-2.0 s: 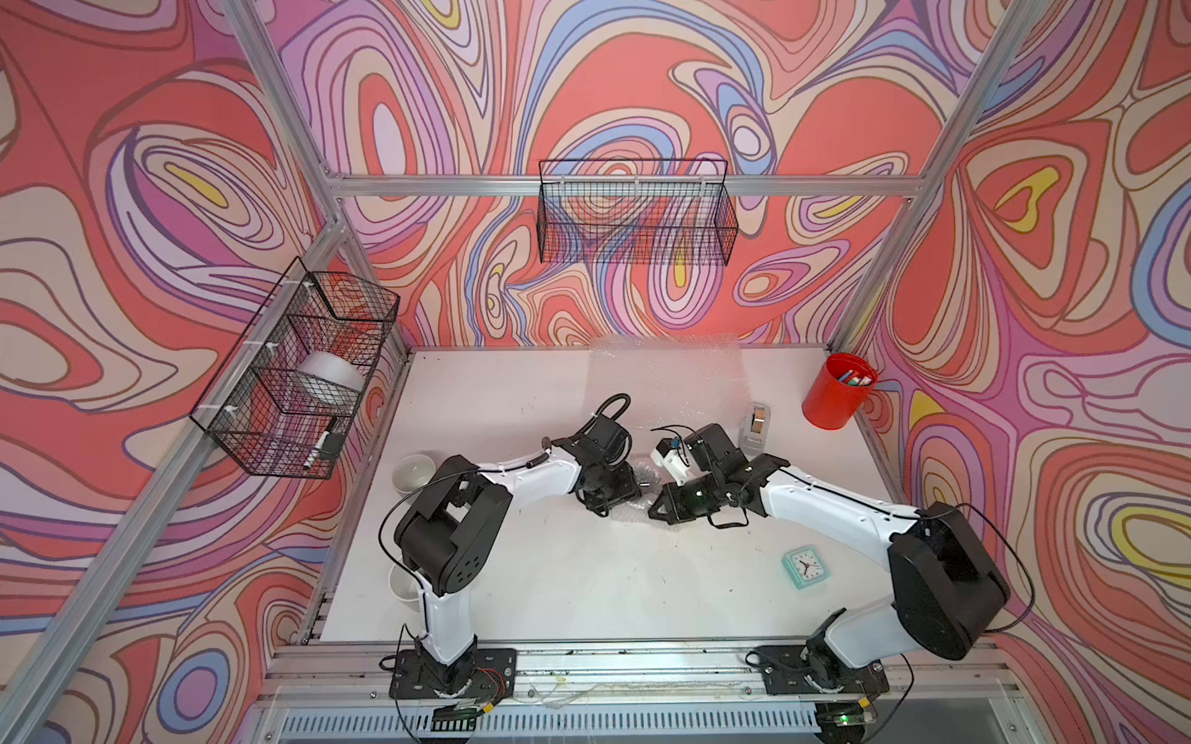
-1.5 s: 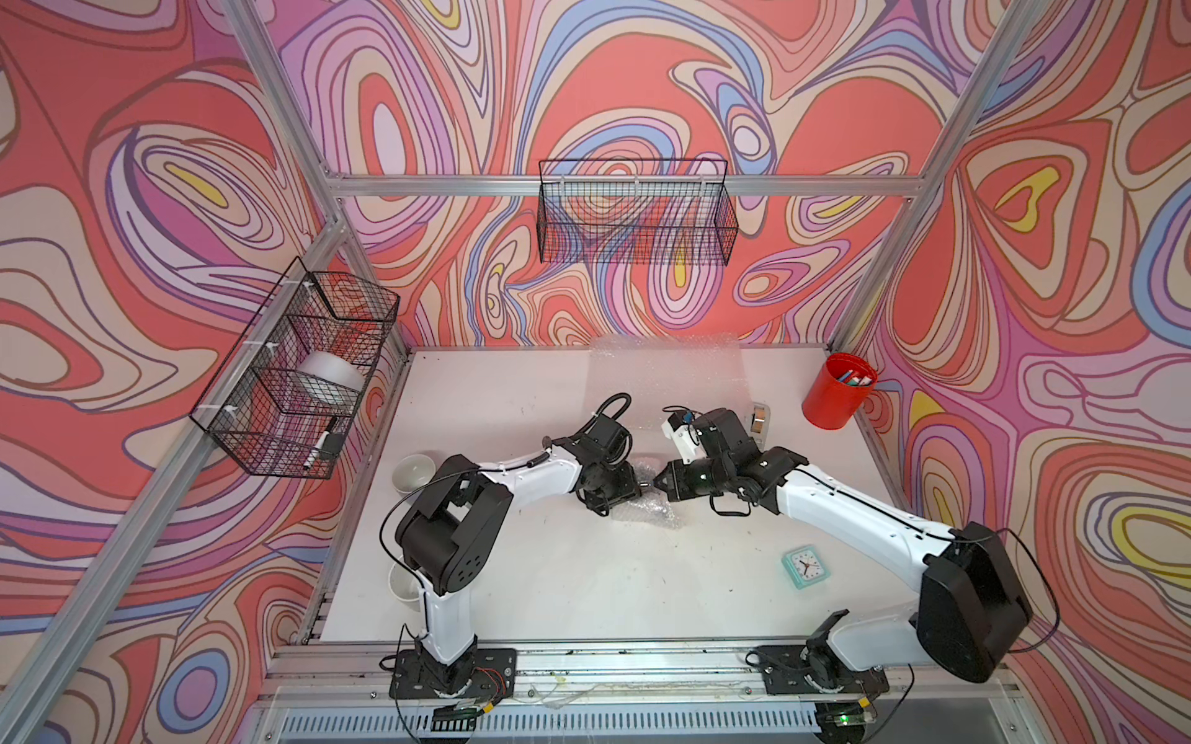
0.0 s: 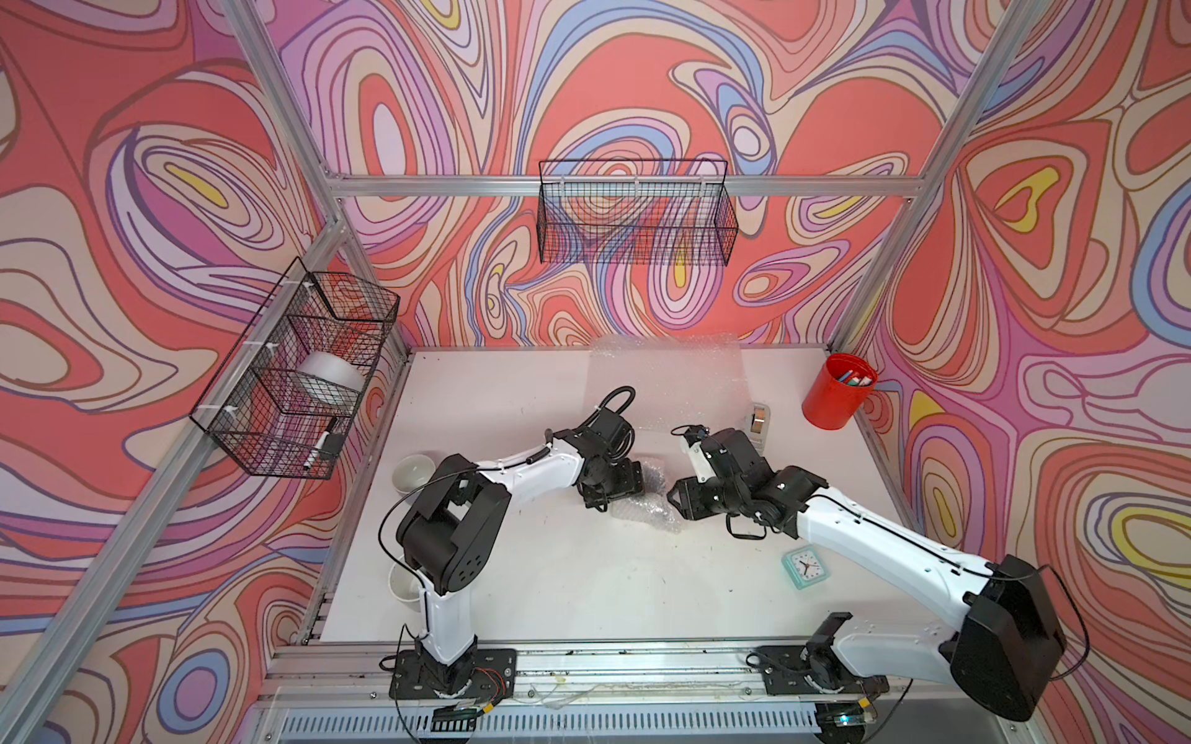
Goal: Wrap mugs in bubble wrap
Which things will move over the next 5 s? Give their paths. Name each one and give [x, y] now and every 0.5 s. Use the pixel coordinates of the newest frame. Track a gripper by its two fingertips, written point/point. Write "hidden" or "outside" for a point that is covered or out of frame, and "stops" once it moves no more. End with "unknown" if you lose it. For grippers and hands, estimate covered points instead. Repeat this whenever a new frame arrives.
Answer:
bubble-wrapped mug: [644, 495] [622, 476] [600, 458] [580, 438] [566, 418] [551, 397] [545, 389] stops
clear bubble wrap sheet: [663, 391] [663, 391] [663, 391] [663, 391] [663, 391] [663, 391] [663, 391] [663, 391] [661, 391] [654, 401] [648, 453]
robot's left gripper: [610, 499]/[644, 490] [586, 484]/[622, 474] [504, 468]/[539, 451] [490, 475]/[525, 457] [488, 480]/[525, 461] [505, 476]/[542, 461] [525, 471]/[557, 455] [528, 472]/[559, 456] [528, 475]/[559, 460] [521, 482]/[551, 464] [493, 489]/[524, 469]
robot's right gripper: [668, 497]/[687, 493] [659, 514]/[681, 505] [629, 503]/[642, 497] [570, 448]/[579, 444] [542, 410]/[556, 406] [589, 384]/[608, 380] [601, 427]/[622, 419] [602, 423]/[618, 416] [607, 419]/[607, 419] [615, 406]/[615, 405] [573, 536]/[586, 528]

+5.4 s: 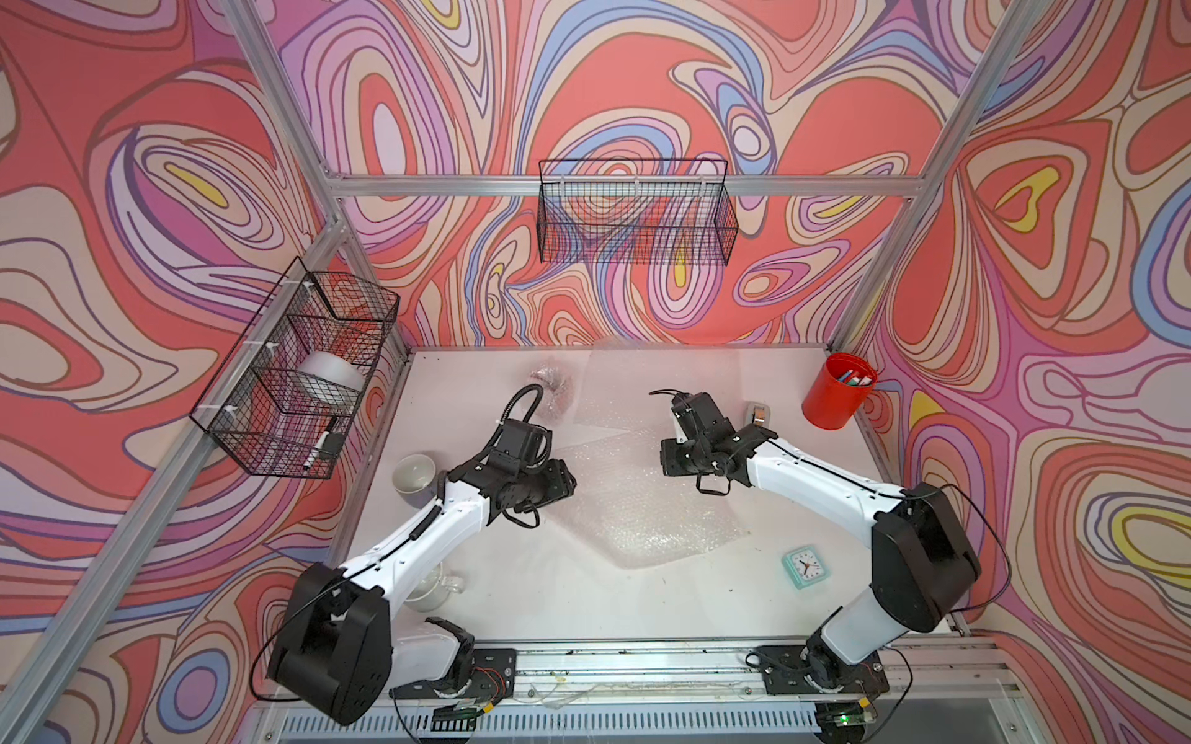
lavender mug: [417, 478] [417, 478] [417, 478] hidden hidden [417, 478] [417, 478] [417, 478] [467, 471] [610, 458] [645, 488]
robot's left gripper: [551, 492]/[575, 482] [552, 497]/[574, 488] [553, 510]/[574, 501] [548, 501]/[577, 489] [430, 450]/[464, 422] [409, 440]/[447, 412] [416, 442]/[453, 415] [422, 448]/[458, 421] [403, 441]/[447, 412] [515, 477]/[555, 463] [546, 484]/[583, 470]
robot's right gripper: [661, 459]/[670, 459] [683, 474]/[687, 474] [708, 509]/[711, 509] [702, 506]/[718, 508] [534, 524]/[557, 507] [444, 522]/[465, 500] [428, 504]/[447, 484] [434, 491]/[438, 486] [485, 484]/[490, 479] [629, 495]/[636, 493] [649, 512]/[656, 512]

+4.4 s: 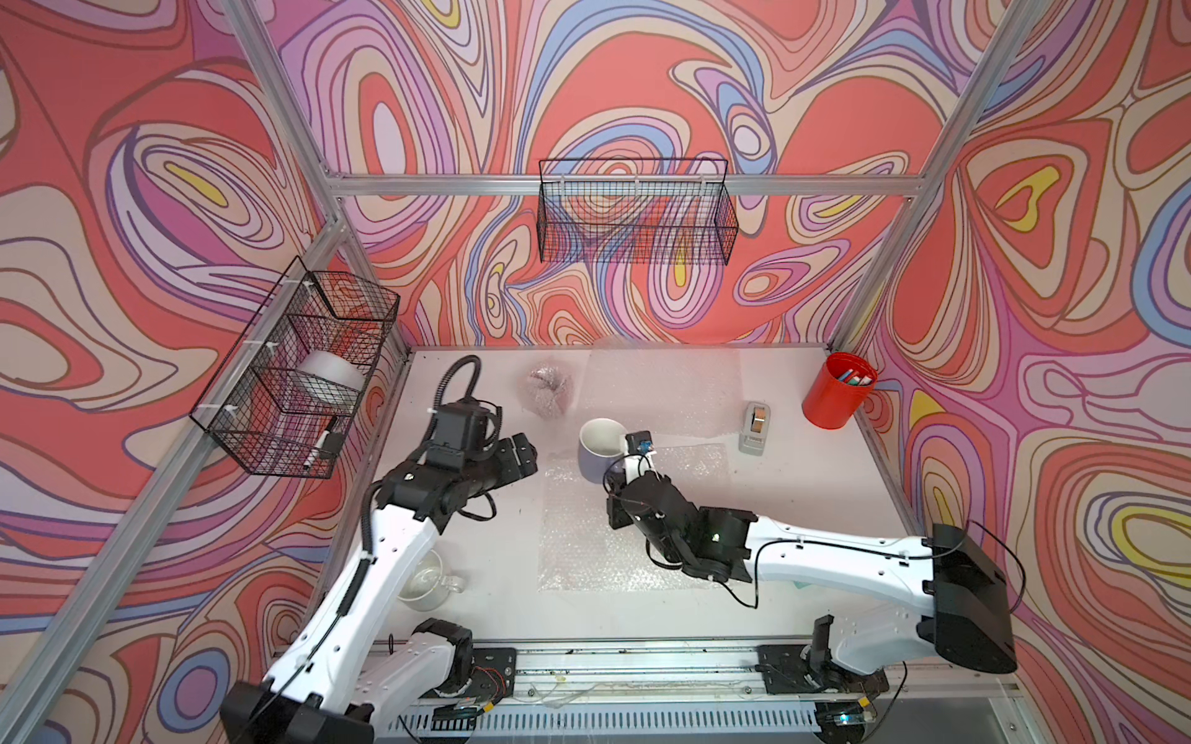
lavender mug: [601, 450] [646, 487] [642, 492] stops
robot's left gripper: [494, 469]/[534, 452] [545, 486]/[582, 472] [547, 486]/[584, 471] [549, 490]/[586, 474] [550, 499]/[586, 484] [565, 510]/[599, 499] [567, 513]/[599, 502] [567, 513]/[599, 502] [566, 513]/[599, 502] [583, 467]/[627, 463] [634, 478]/[681, 491]
robot's right gripper: [608, 475]/[615, 473] [651, 511]/[657, 510] [646, 514]/[653, 514] [644, 526]/[651, 526] [629, 534]/[652, 532] [637, 532]/[652, 531] [642, 529]/[648, 528] [639, 512]/[645, 512] [635, 517]/[646, 517] [690, 484]/[713, 490] [732, 540]/[757, 551]

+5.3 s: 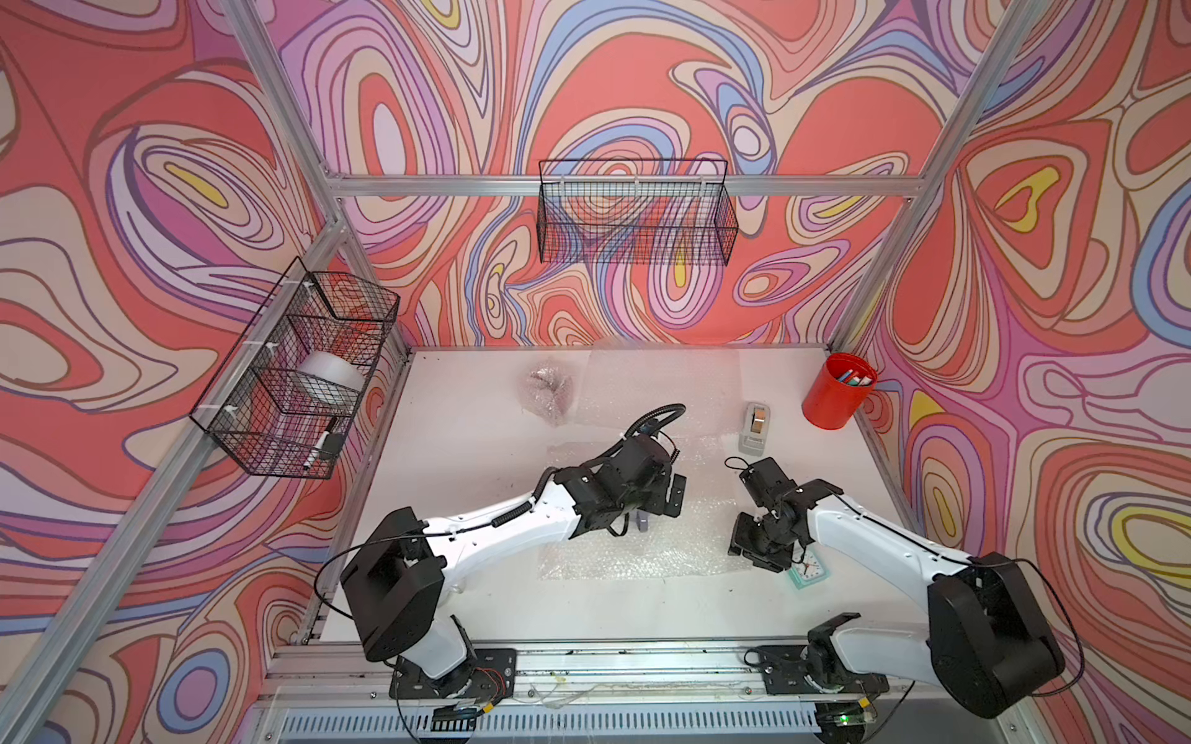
clear bubble wrap sheet: [640, 508] [624, 507] [610, 507] stops
robot's left gripper: [637, 473]/[683, 487] [627, 475]/[672, 485] [598, 492]/[639, 496] [594, 493]/[633, 495] [592, 488]/[631, 488] [590, 491]/[629, 490] [588, 491]/[628, 489] [587, 493]/[627, 488] [587, 491]/[627, 487] [587, 491]/[628, 487] [591, 483]/[634, 477]
robot's right gripper: [730, 552]/[753, 563] [721, 524]/[722, 524] [651, 472]/[651, 472] [628, 478]/[628, 478] [629, 472]/[633, 475] [649, 481]/[680, 486] [643, 495]/[677, 497] [637, 481]/[670, 484] [659, 432]/[694, 441] [654, 424]/[680, 427] [666, 424]/[667, 424]

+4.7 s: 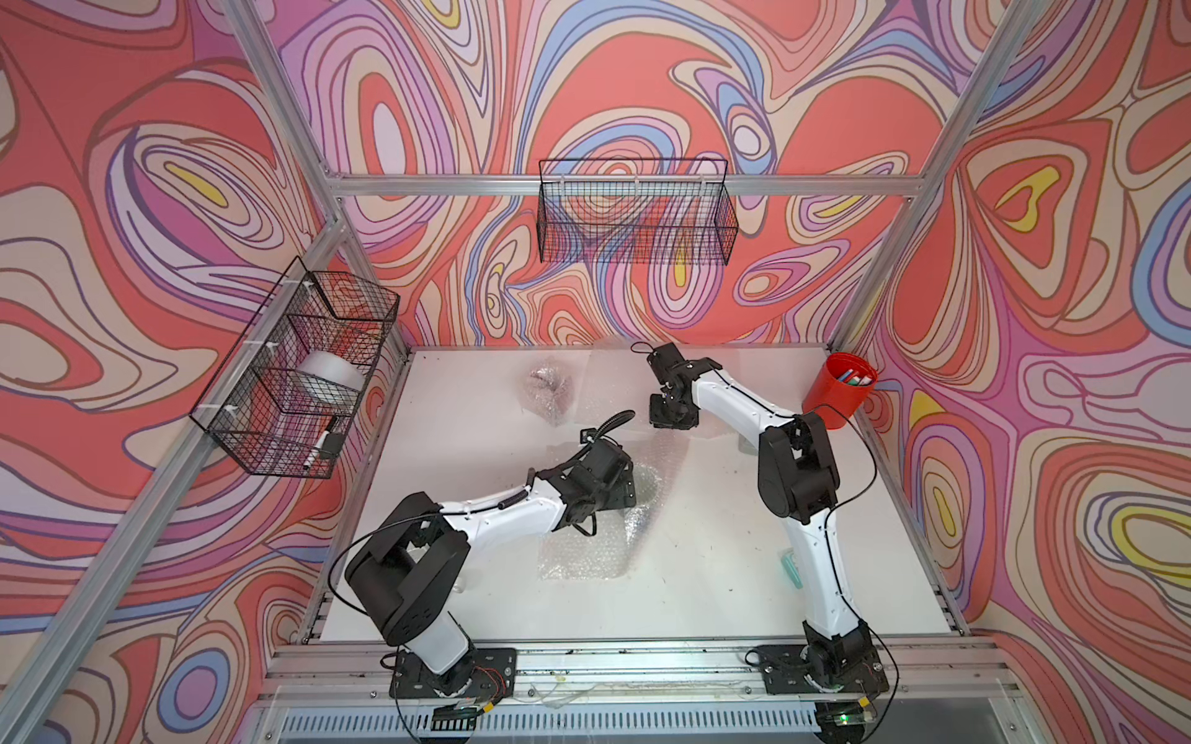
robot's right gripper: [660, 424]/[673, 425] [668, 420]/[668, 420] [662, 411]/[662, 411] [650, 433]/[650, 434] [632, 469]/[633, 469] [629, 485]/[630, 485] [625, 490]/[626, 490] [626, 487]/[633, 487] [627, 469]/[638, 468] [646, 465]/[668, 462] [641, 481]/[663, 475]

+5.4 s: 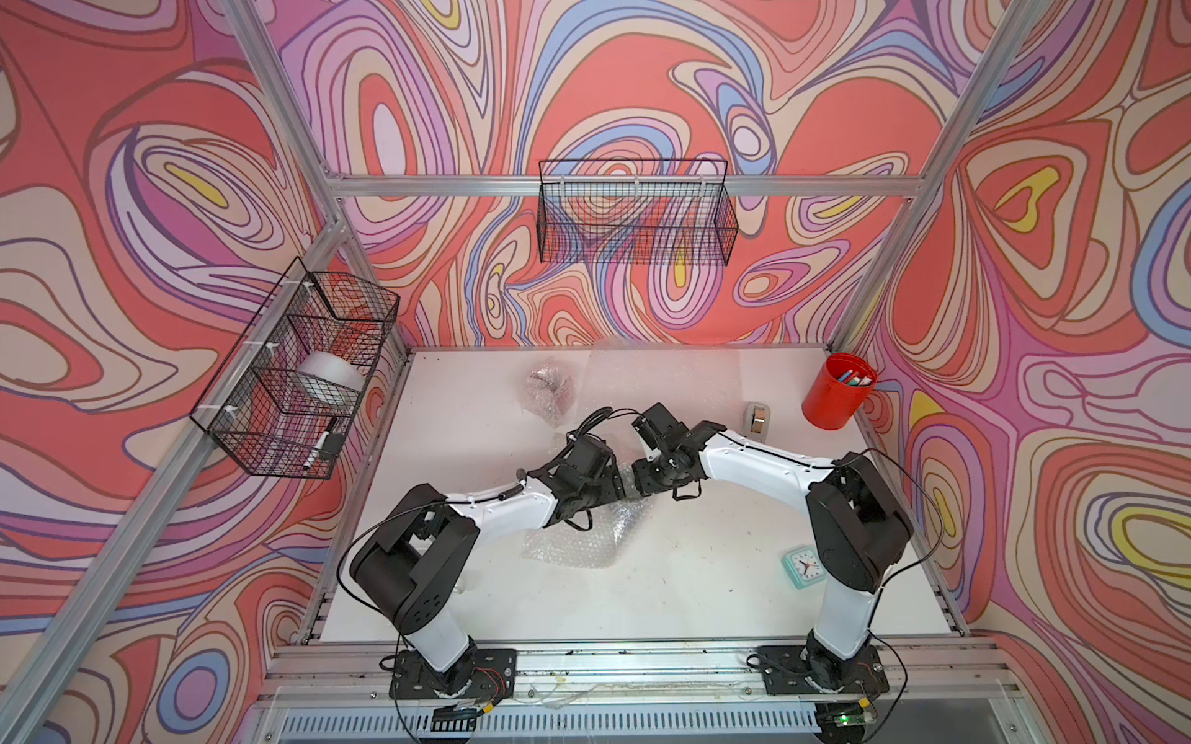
robot's left gripper: [590, 491]/[621, 482] [574, 477]/[613, 467] [536, 496]/[571, 487] [540, 495]/[576, 487] [565, 474]/[597, 468] [570, 472]/[602, 466] [544, 461]/[575, 454] [541, 455]/[563, 451] [536, 457]/[563, 454] [549, 456]/[557, 455] [563, 453]/[563, 453]

